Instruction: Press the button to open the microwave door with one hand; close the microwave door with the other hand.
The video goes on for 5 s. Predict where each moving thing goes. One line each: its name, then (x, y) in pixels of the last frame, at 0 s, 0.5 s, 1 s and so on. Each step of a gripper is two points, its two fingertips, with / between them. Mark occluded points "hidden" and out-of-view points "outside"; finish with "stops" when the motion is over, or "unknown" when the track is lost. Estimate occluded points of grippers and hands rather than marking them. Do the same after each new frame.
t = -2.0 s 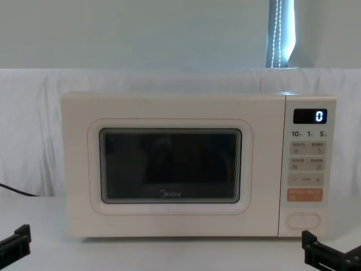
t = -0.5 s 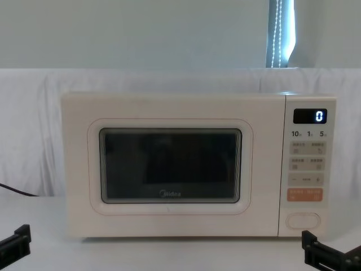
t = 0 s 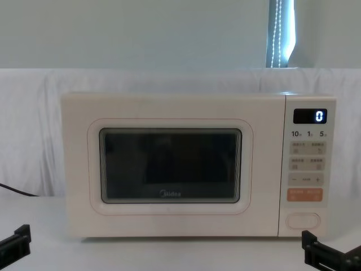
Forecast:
right gripper: (305, 237)/(360, 225) (305, 237)/(360, 225) (309, 236)/(359, 226) (321, 234)/(351, 228) (335, 233)/(342, 232) (333, 234)/(338, 233) (325, 229)/(330, 229) (319, 225)/(324, 224) (306, 221)/(311, 220) (304, 221)/(309, 220) (302, 221)/(307, 220)

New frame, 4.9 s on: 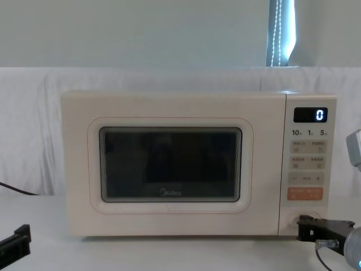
cream microwave door: (173, 165) (173, 165) (172, 165) (172, 165) (159, 171) (143, 178) (127, 185) (125, 186) stops
right gripper: (302, 221)/(306, 220) (305, 220)/(309, 219) (307, 219)/(311, 218) (304, 218)/(309, 218) (305, 219)/(310, 219) (307, 221)/(312, 221) (309, 223)/(314, 223) (310, 225)/(314, 225) (315, 228)/(320, 228) (324, 231)/(329, 231) (334, 233)/(339, 232)

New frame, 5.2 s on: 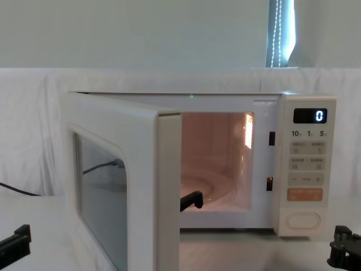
left gripper: (26, 231)/(0, 233) (26, 231)/(0, 233) (26, 231)/(0, 233) (26, 231)/(0, 233) (26, 231)/(0, 233) (26, 231)/(0, 233) outside outside outside outside (10, 156)/(6, 156)
right gripper: (338, 233)/(344, 232) (348, 231)/(353, 231) (347, 230)/(352, 230) (346, 230)/(351, 230) (335, 229)/(359, 229) (324, 228)/(360, 230) (320, 228)/(360, 230) stops

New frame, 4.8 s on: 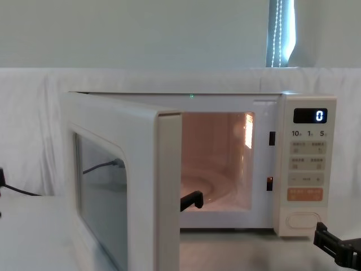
cream microwave door: (124, 186) (124, 186) (132, 185) (140, 185) (156, 181) (171, 178) (179, 174) (178, 169) (176, 167) stops
left gripper: (2, 176)/(0, 176) (21, 127)/(16, 127) (64, 122)/(59, 121) (107, 116)/(102, 115) (135, 111)/(131, 110) (164, 106)/(159, 105) (183, 104)/(178, 103) (188, 106)/(183, 105) (190, 107)/(185, 106) stops

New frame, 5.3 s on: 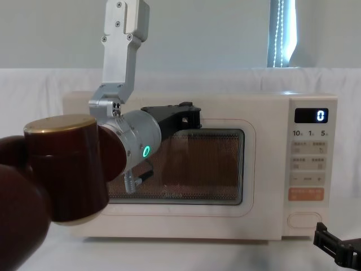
left gripper: (191, 108)/(187, 107) (192, 110)/(188, 109) (193, 110)/(188, 110) (170, 123)/(166, 122) (132, 145)/(128, 144) (92, 176)/(87, 176) (81, 190)/(75, 191) (76, 200)/(71, 201) (82, 199)/(67, 200) (94, 197)/(57, 201) (103, 196)/(50, 202)

